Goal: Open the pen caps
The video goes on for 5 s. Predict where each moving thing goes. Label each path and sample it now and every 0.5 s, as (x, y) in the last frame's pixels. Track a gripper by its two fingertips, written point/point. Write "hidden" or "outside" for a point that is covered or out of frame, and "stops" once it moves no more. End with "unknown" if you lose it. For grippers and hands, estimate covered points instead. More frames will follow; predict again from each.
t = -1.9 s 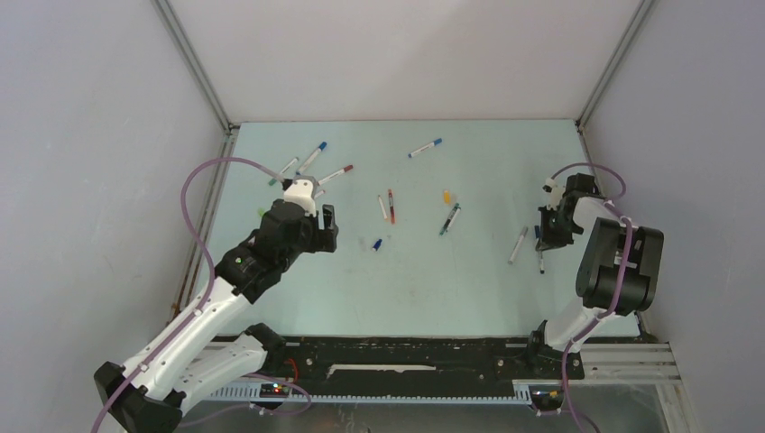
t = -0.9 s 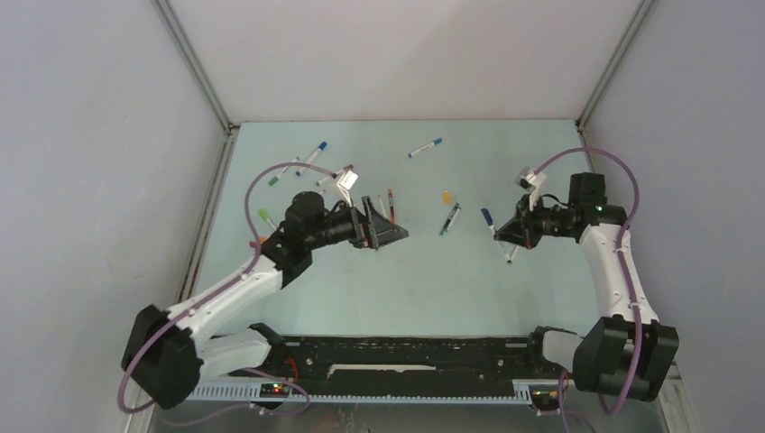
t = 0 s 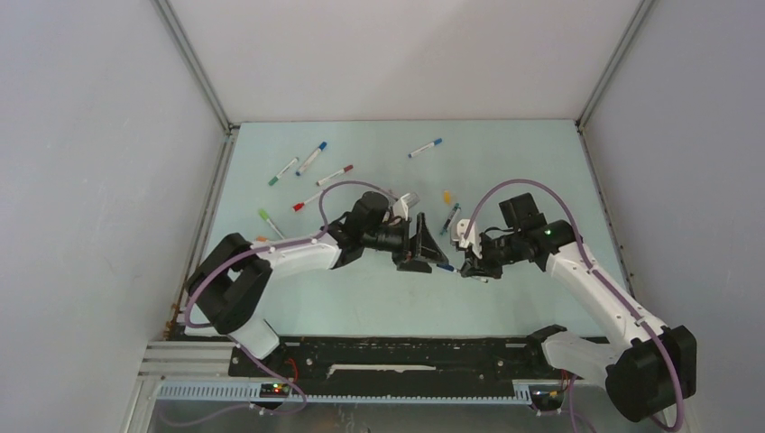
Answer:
thin white pen: (470, 275) (466, 277) (465, 279) (465, 278) (464, 257) (458, 216) (456, 213) (464, 216) (469, 220) (473, 223) (472, 229)
blue pen cap: (446, 267) hidden hidden hidden hidden hidden hidden hidden hidden (453, 250) (455, 255)
robot's left gripper: (433, 270)/(448, 263) (440, 277)/(452, 273) (445, 283)/(451, 281) (447, 286)/(448, 286) (446, 266)/(447, 266) (443, 234)/(444, 234) (443, 235)/(445, 236) (451, 240)/(453, 241) (455, 241)/(458, 243) (433, 228)/(455, 243) (451, 264)/(463, 271)
robot's right gripper: (461, 272)/(461, 272) (457, 276)/(457, 276) (455, 278)/(455, 278) (456, 282)/(456, 279) (472, 262)/(477, 239) (478, 225)/(482, 221) (469, 212)/(469, 221) (457, 218)/(458, 223) (458, 221)/(458, 222) (462, 224)/(462, 224) (461, 230)/(461, 230)

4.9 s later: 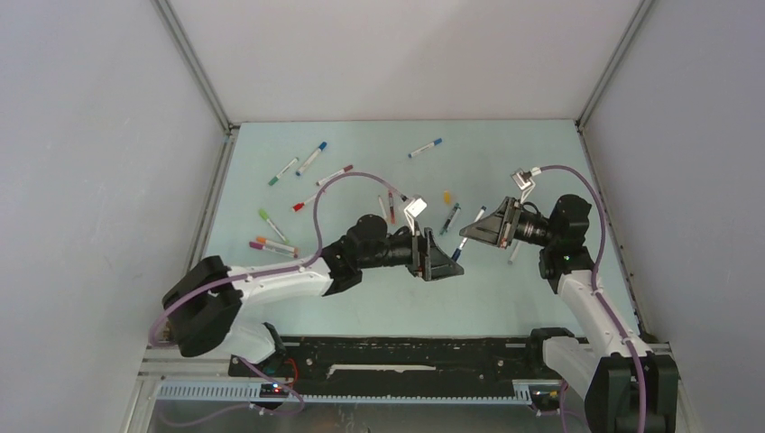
thin white pen: (472, 228) (470, 231) (473, 228) (497, 180) (487, 210) (480, 223) (469, 223) (459, 218) stops
robot's left gripper: (450, 261)/(463, 269) (461, 263)/(467, 266) (470, 264)/(470, 264) (458, 282)/(458, 282) (407, 245)/(407, 245) (375, 242)/(376, 242) (376, 244)/(376, 244) (375, 248)/(375, 248) (389, 245)/(391, 245) (394, 252)/(396, 253) (391, 250)/(396, 251)
robot's right gripper: (461, 230)/(461, 230) (458, 233)/(458, 233) (462, 230)/(462, 229) (488, 174)/(488, 174) (479, 213)/(479, 213) (476, 217)/(477, 218) (469, 221)/(471, 223) (469, 216)/(475, 220) (489, 210)/(496, 205) (495, 217)/(502, 211) (495, 218)/(501, 213)

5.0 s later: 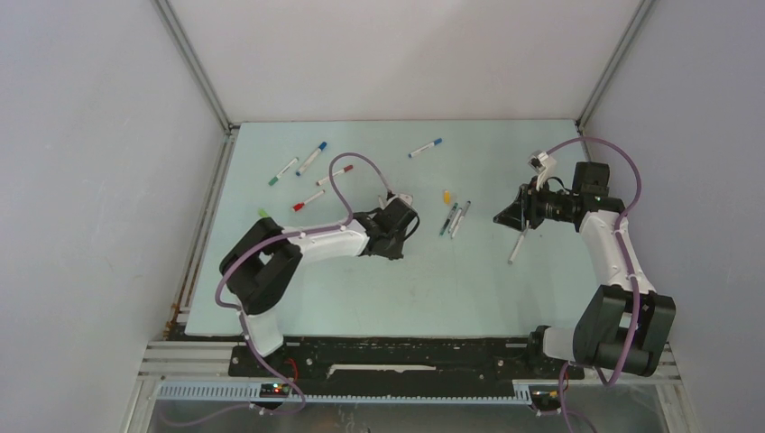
thick white marker: (516, 248) (516, 248) (516, 248) (516, 248) (516, 248) (518, 248) (513, 245) (490, 243) (476, 252) (468, 264) (467, 266)
grey marker cap: (524, 232) (524, 232) (524, 232) hidden hidden (515, 231) (507, 228) (482, 228) (466, 239) (455, 251) (454, 254)
robot's left gripper: (391, 250)/(395, 251) (388, 247)/(396, 249) (367, 232)/(389, 236) (349, 236)/(379, 240) (348, 233)/(377, 236) (348, 234)/(378, 237) (377, 235)/(400, 241) (410, 252)/(426, 255) (432, 248)/(448, 249) (435, 247)/(454, 246) (440, 252)/(455, 252)
robot's right gripper: (495, 218)/(501, 213) (494, 220)/(501, 215) (507, 228)/(516, 224) (518, 231)/(530, 231) (516, 246)/(527, 247) (518, 248)/(522, 248) (516, 248)/(516, 248) (486, 236)/(486, 236) (470, 250)/(470, 250) (464, 260)/(464, 260) (462, 263)/(462, 263)

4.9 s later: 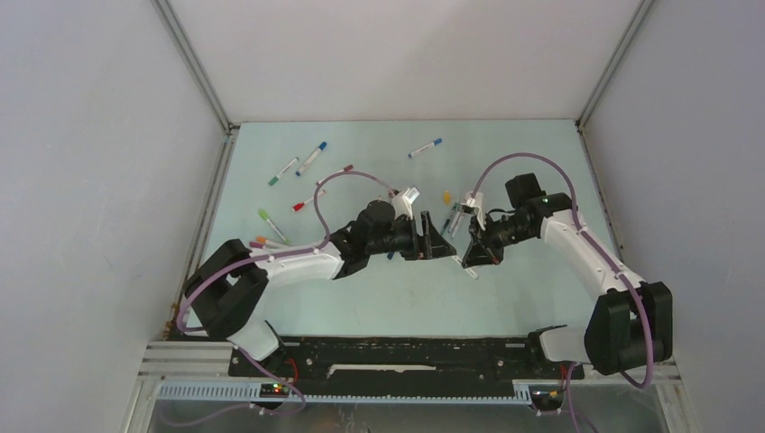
thick white marker: (467, 266) (466, 268) (457, 281) (449, 293) (449, 293) (449, 293) (463, 283) (471, 275) (471, 275) (485, 249) (496, 226)
grey marker cap: (454, 254) hidden (460, 311) (460, 311) (460, 311) (460, 311) (481, 291) (489, 286) (489, 286) (494, 268) (496, 250)
robot's left gripper: (439, 252)/(455, 252) (446, 255)/(457, 255) (450, 258)/(457, 257) (438, 256)/(447, 255) (362, 235)/(389, 233) (339, 238)/(366, 233) (337, 240)/(364, 235) (349, 241)/(374, 238) (365, 242)/(387, 242) (411, 256)/(432, 262) (464, 243)/(482, 246)
robot's right gripper: (462, 263)/(462, 263) (461, 265)/(461, 265) (460, 266)/(460, 266) (460, 268)/(460, 266) (451, 284)/(457, 272) (444, 293)/(450, 281) (456, 277)/(457, 275) (462, 273)/(467, 263) (463, 271)/(464, 270) (476, 243)/(478, 242) (497, 215)/(497, 215)

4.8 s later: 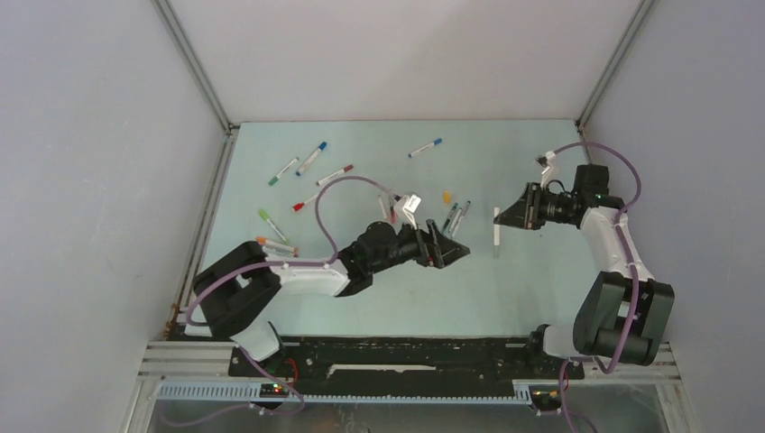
thick white marker: (496, 227) (495, 224) (495, 221) (487, 226) (474, 233) (468, 235) (445, 245) (428, 246) (434, 251) (443, 256) (454, 257)
robot's left gripper: (450, 245)/(469, 250) (483, 245)/(496, 245) (493, 244)/(502, 243) (500, 247)/(500, 247) (476, 257)/(476, 257) (470, 258)/(470, 258) (441, 267)/(441, 267) (421, 267)/(421, 267) (423, 277)/(423, 277) (434, 275)/(434, 275) (445, 277)/(445, 277)
robot's right gripper: (495, 220)/(495, 220) (496, 213)/(496, 213) (495, 213)/(495, 214) (493, 214)/(494, 214) (478, 229)/(482, 225) (474, 238)/(474, 232) (483, 252)/(485, 238) (484, 275)/(483, 254) (482, 283)/(480, 261) (467, 278)/(465, 258) (457, 271)/(455, 258)

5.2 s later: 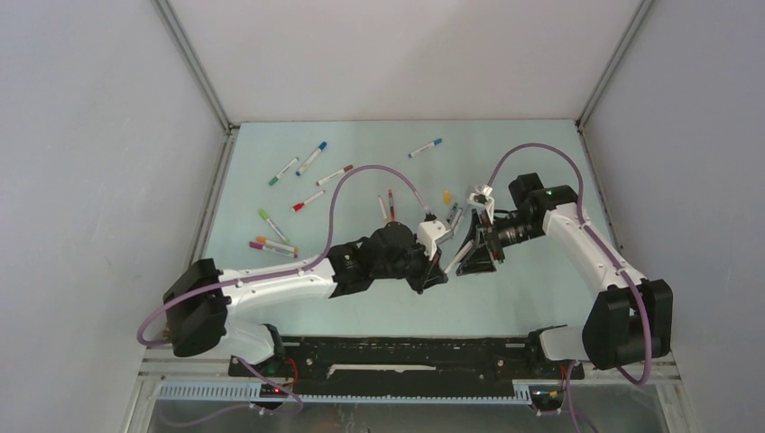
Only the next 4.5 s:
thick white marker: (458, 257) (461, 260) (470, 253) (484, 233) (481, 226) (476, 220) (468, 218) stops
robot's left gripper: (446, 278)/(446, 278) (447, 281)/(447, 281) (457, 273)/(457, 273) (418, 315)/(418, 315) (403, 266)/(403, 266) (396, 258)/(396, 258) (395, 260)/(395, 260) (404, 253)/(404, 253) (400, 260)/(403, 261) (395, 255)/(403, 259)
robot's right gripper: (456, 272)/(454, 261) (452, 267)/(452, 263) (465, 252)/(465, 251) (482, 230)/(482, 228) (477, 229)/(478, 230) (472, 223)/(479, 226) (478, 217)/(486, 220) (489, 232)/(498, 224) (496, 228)/(505, 221) (496, 228)/(505, 221)

